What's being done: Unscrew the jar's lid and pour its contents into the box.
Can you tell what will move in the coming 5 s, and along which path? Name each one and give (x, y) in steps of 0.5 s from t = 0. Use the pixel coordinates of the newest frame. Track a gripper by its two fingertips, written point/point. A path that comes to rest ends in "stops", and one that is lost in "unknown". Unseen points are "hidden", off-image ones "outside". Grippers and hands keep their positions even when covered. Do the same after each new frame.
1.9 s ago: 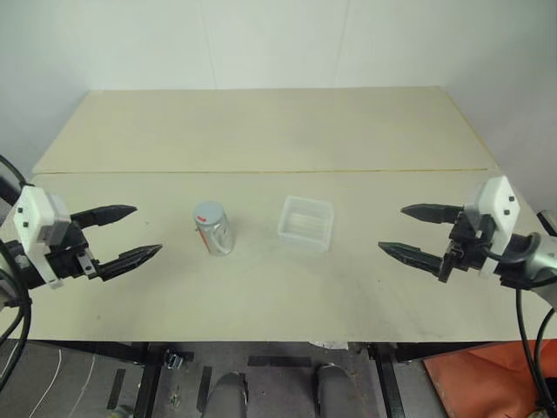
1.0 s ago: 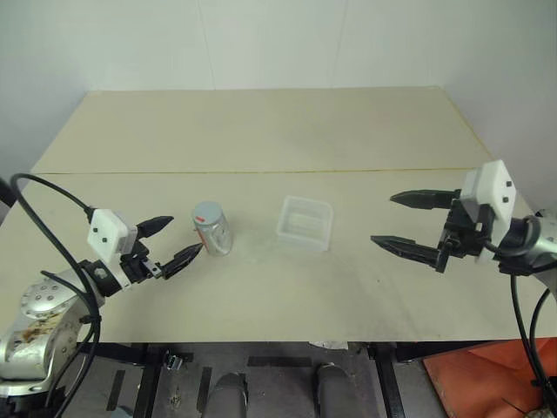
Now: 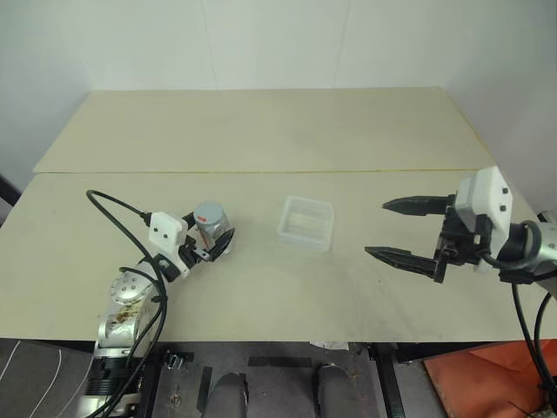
silver jar with red stripe: (214, 231) (213, 229) (239, 218) (265, 207) (277, 203) (268, 212) (265, 217) (267, 210) (270, 203) stops
grey lid with red mark: (208, 214) (208, 213) (236, 197) (263, 181) (276, 175) (268, 184) (263, 191) (266, 183) (268, 176) stops
left gripper: (202, 212)/(235, 228) (207, 212)/(231, 219) (242, 200)/(258, 214) (277, 188)/(285, 208) (293, 184)/(298, 206) (287, 194)/(292, 220) (284, 200)/(287, 228) (285, 192)/(288, 219) (287, 184)/(290, 209) stops
right gripper: (382, 206)/(365, 248) (386, 206)/(367, 250) (341, 180)/(320, 222) (296, 155)/(273, 195) (269, 154)/(253, 183) (253, 164)/(252, 199) (249, 171)/(259, 212) (254, 162)/(251, 201) (260, 153)/(243, 190) stops

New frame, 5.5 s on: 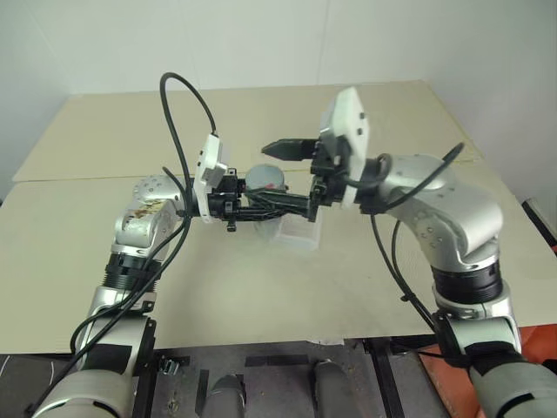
right gripper: (261, 150)/(244, 192) (265, 152)/(247, 192) (276, 150)/(257, 190) (289, 143)/(269, 180) (274, 148)/(254, 184) (260, 153)/(239, 188) (276, 156)/(256, 192) (300, 152)/(279, 187) (286, 154)/(265, 192) (260, 159)/(240, 197) (255, 163)/(240, 191)

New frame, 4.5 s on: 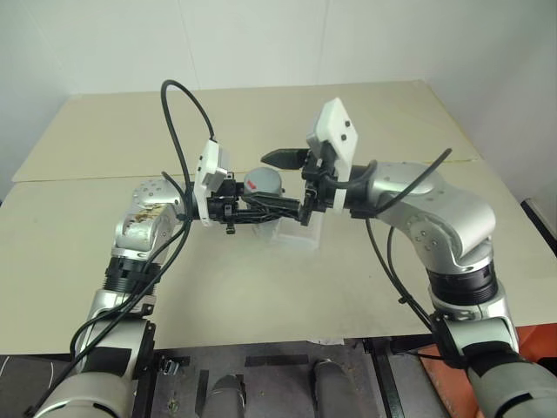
silver jar with red stripe: (265, 207) (265, 207) (259, 209) (237, 189) (247, 172) (274, 132) (308, 167) (296, 148) (259, 172) (273, 144) (302, 154)
grey lid with red mark: (263, 183) (263, 182) (306, 117) (378, 212) (372, 243) (379, 246) (383, 247) (382, 247) (374, 244) (380, 245) (384, 246)
left gripper: (282, 191)/(287, 213) (282, 191)/(287, 212) (275, 194)/(282, 216) (250, 173)/(259, 192) (245, 164)/(267, 177) (283, 136)/(298, 113) (321, 178)/(330, 172) (299, 153)/(308, 133) (252, 164)/(274, 164) (274, 146)/(294, 133) (310, 163)/(323, 152)
right gripper: (260, 159)/(240, 197) (255, 163)/(240, 191) (303, 97)/(281, 119) (379, 198)/(357, 206) (379, 222)/(349, 237) (366, 212)/(340, 235) (361, 204)/(336, 233) (363, 200)/(337, 230) (364, 197)/(339, 228) (368, 194)/(344, 225) (371, 192)/(344, 224)

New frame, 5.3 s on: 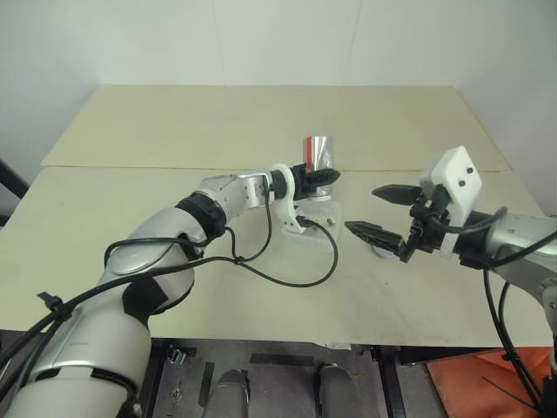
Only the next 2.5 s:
silver jar with red stripe: (319, 168) (276, 147) (247, 166) (238, 204) stops
small brown nut: (331, 221) (323, 223) (319, 223) stops
left gripper: (332, 180)/(340, 174) (275, 145)/(293, 149) (239, 155)/(262, 163) (227, 188)/(254, 196) (194, 191)/(217, 214) (156, 181)/(178, 217)
right gripper: (372, 192)/(344, 223) (373, 188)/(346, 218) (369, 190)/(343, 220) (362, 196)/(339, 226) (364, 201)/(343, 235) (373, 206)/(353, 240)

